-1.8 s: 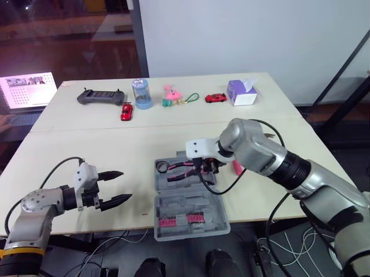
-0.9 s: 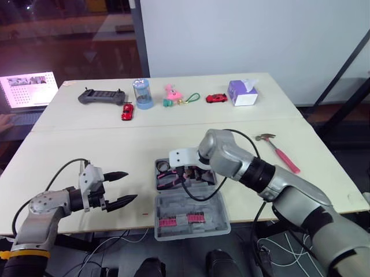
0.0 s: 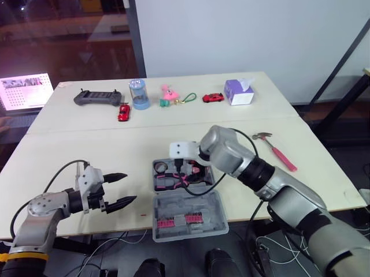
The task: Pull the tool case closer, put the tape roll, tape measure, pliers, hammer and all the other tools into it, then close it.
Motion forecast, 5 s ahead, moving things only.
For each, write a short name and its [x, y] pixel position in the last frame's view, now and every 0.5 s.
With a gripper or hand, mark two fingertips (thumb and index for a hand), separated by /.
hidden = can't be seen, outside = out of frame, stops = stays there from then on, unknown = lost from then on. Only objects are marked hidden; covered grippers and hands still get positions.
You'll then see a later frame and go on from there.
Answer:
grey tool case: [187, 200] [188, 199] [188, 199] [189, 200] [189, 201] [189, 201] [190, 200] [191, 198] [191, 195] [192, 192] [187, 182]
pink and black pliers: [179, 180] [179, 181] [180, 181] [180, 182] [181, 183] [181, 184] [182, 183] [183, 181] [184, 178] [185, 175] [182, 167]
clear tester screwdriver: [76, 178] [78, 178] [79, 178] hidden hidden hidden [84, 178] [85, 178] [87, 177] [89, 176] [86, 177]
pink-handled hammer: [275, 151] [276, 152] [276, 153] [276, 154] [276, 155] [276, 156] [279, 155] [281, 156] [282, 156] [284, 156] [280, 155]
left gripper: [128, 175]/[137, 196] [127, 174]/[137, 195] [126, 173]/[136, 193] [126, 172]/[136, 192] [126, 172]/[136, 192] [127, 171]/[136, 192] [133, 177]/[141, 196] [142, 180]/[147, 195] [153, 182]/[153, 193] [163, 185]/[159, 190] [162, 176]/[157, 180]
right gripper: [190, 167]/[191, 181] [184, 172]/[185, 182] [178, 177]/[179, 183] [175, 180]/[177, 183] [176, 180]/[178, 183] [176, 180]/[178, 183] [186, 165]/[189, 170] [194, 166]/[197, 171] [202, 170]/[204, 175] [209, 175]/[211, 180] [207, 170]/[210, 174]

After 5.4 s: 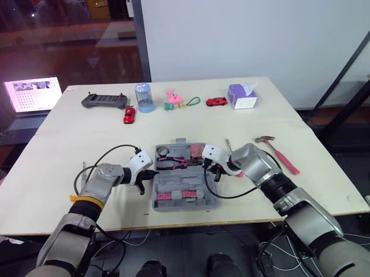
grey tool case: [184, 177] [179, 179] [175, 180] [173, 180] [176, 179] [177, 179] [179, 179] [180, 178] [180, 178] [182, 178] [186, 178]
pink and black pliers: [179, 163] [172, 165] [169, 166] [166, 166] [169, 166] [170, 165] [172, 165] [173, 164] [173, 165] [176, 164] [180, 164]
clear tester screwdriver: [83, 178] [76, 182] [74, 184] [73, 185] [76, 182] [78, 181] [81, 179] [83, 178] [81, 179] [86, 176] [90, 173]
pink-handled hammer: [277, 154] [271, 152] [270, 151] [269, 150] [272, 152] [273, 151] [277, 153] [278, 154] [277, 153] [282, 155] [286, 158]
pink-handled screwdriver: [234, 159] [229, 158] [227, 157] [226, 156] [229, 158] [231, 158] [234, 158] [235, 159] [234, 159] hidden hidden
left gripper: [160, 172]/[154, 176] [153, 174]/[147, 179] [147, 177]/[144, 181] [143, 180]/[141, 184] [146, 179]/[143, 184] [119, 184]/[118, 187] [50, 201]/[62, 209] [11, 212]/[32, 224] [30, 203]/[52, 208] [63, 185]/[87, 181] [79, 172]/[101, 169]
right gripper: [204, 165]/[207, 170] [198, 165]/[201, 170] [195, 165]/[198, 169] [193, 164]/[196, 169] [194, 165]/[198, 169] [223, 158]/[224, 162] [277, 163]/[265, 174] [307, 171]/[287, 186] [281, 154]/[262, 171] [221, 151]/[208, 172] [206, 151]/[194, 174]

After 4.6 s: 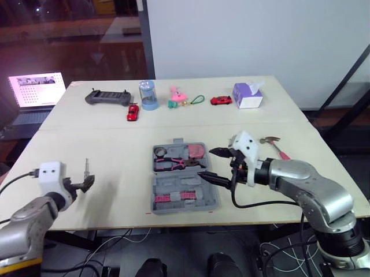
clear tester screwdriver: [87, 175] [91, 172] [93, 172] [97, 168] [103, 163] [127, 163] [154, 167] [172, 175] [180, 176] stops
left gripper: [69, 181]/[94, 176] [81, 170]/[103, 167] [84, 169]/[106, 168] [93, 166]/[108, 165] [103, 162]/[110, 160] [132, 166]/[136, 165] [160, 171]/[163, 171] [173, 177]/[176, 177] [180, 178]/[183, 178] [182, 174]/[183, 181] [180, 170]/[179, 179]
right gripper: [209, 151]/[197, 173] [205, 151]/[194, 175] [210, 151]/[197, 173] [214, 150]/[200, 170] [218, 148]/[203, 168] [223, 151]/[207, 171] [225, 163]/[211, 184] [223, 165]/[209, 187] [221, 166]/[206, 188] stops
human hand on the left: outside outside outside outside outside [17, 124]/[24, 118] [17, 128]/[27, 121] [17, 126]/[28, 121] [23, 124]/[32, 118] stops

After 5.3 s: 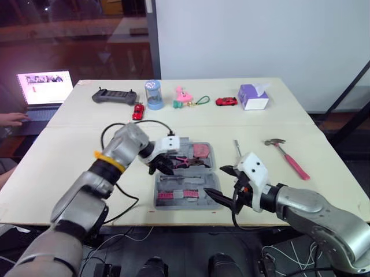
pink-handled hammer: [287, 158] [289, 159] [289, 159] [289, 160] [288, 159] [287, 158] [288, 158] [288, 158] [288, 157] [285, 163] [275, 174]
left gripper: [175, 168]/[173, 175] [182, 172]/[181, 175] [185, 178]/[184, 181] [166, 180]/[167, 186] [114, 181]/[122, 194] [62, 183]/[77, 203] [94, 185]/[107, 206] [150, 178]/[164, 201] [156, 177]/[170, 201] [154, 176]/[169, 199] [153, 174]/[168, 197]
right gripper: [219, 168]/[203, 188] [219, 168]/[203, 188] [221, 167]/[205, 187] [237, 167]/[220, 186] [272, 170]/[252, 185] [306, 172]/[284, 185] [308, 170]/[285, 179] [302, 166]/[283, 167] [297, 162]/[285, 163] [288, 167]/[282, 167] [280, 180]/[273, 182]
human hand on the left: [22, 123]/[31, 118] [24, 123]/[33, 117] [25, 123]/[34, 118] [27, 123]/[36, 119] outside outside outside outside [10, 150]/[63, 211] [0, 182]/[48, 215] outside

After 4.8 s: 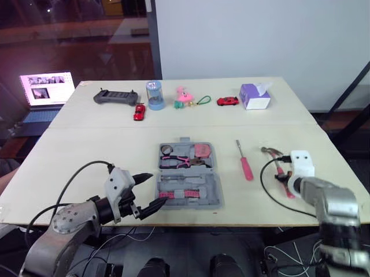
grey tool case: [188, 176] [187, 176] [188, 176] [188, 176] [187, 176] [188, 176] [187, 175] [186, 175] [182, 176] [179, 177] [176, 178]
pink and black pliers: [183, 162] [182, 162] [182, 162] [182, 162] [182, 162] [182, 162] [181, 162] [180, 162] [176, 162] [173, 163] [170, 164]
clear tester screwdriver: [180, 178] [179, 178] [180, 178] [180, 178] [179, 178] [180, 178] [179, 177] [177, 177] [175, 178] [171, 179] [168, 180]
pink-handled hammer: [279, 171] [269, 179] [245, 177] [239, 182] [240, 188] [240, 188] [239, 187] [238, 187] [234, 186] [230, 185] [227, 184]
pink-handled screwdriver: [245, 161] [244, 161] [244, 161] [244, 161] [244, 161] [244, 161] [243, 160] [242, 159] [238, 159] [235, 158] [231, 157]
left gripper: [153, 175]/[168, 197] [153, 173]/[167, 195] [153, 174]/[166, 197] [149, 177]/[161, 200] [137, 177]/[149, 201] [107, 174]/[120, 196] [117, 184]/[127, 207] [132, 183]/[141, 207] stops
right gripper: [283, 177]/[277, 177] [274, 186]/[268, 188] [251, 184]/[245, 187] [249, 188]/[237, 191] [254, 189]/[236, 194] [262, 171]/[245, 188] [247, 154]/[246, 184] [243, 168]/[227, 172] [240, 173]/[226, 179] [236, 172]/[225, 176] [231, 172]/[223, 173]

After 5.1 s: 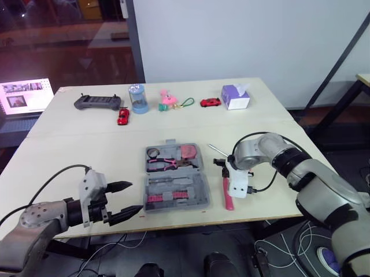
grey tool case: [176, 178] [178, 177] [180, 176] stops
pink and black pliers: [169, 164] [172, 164] [174, 163] stops
clear tester screwdriver: [168, 180] [170, 179] [172, 178] [174, 177] stops
pink-handled hammer: [226, 184] [229, 178] [232, 173] [234, 177] [235, 186] [235, 185] [235, 184] [234, 183] [234, 183] [218, 182] [199, 181]
pink-handled screwdriver: [230, 157] [233, 157] [236, 156] [238, 156] stops
left gripper: [133, 184]/[143, 206] [134, 183]/[145, 205] [136, 183]/[146, 205] [136, 183]/[146, 205] [136, 183]/[146, 206] [135, 183]/[144, 206] [131, 182]/[139, 206] [126, 181]/[134, 206] [121, 180]/[128, 207] stops
right gripper: [230, 171]/[223, 173] [235, 171]/[228, 175] [241, 171]/[234, 177] [243, 174]/[235, 181] [243, 179]/[233, 187] [243, 175]/[227, 186] [243, 179]/[227, 190] [243, 186]/[229, 195] [243, 194]/[231, 201] [229, 188]/[222, 195] [212, 180]/[209, 186]

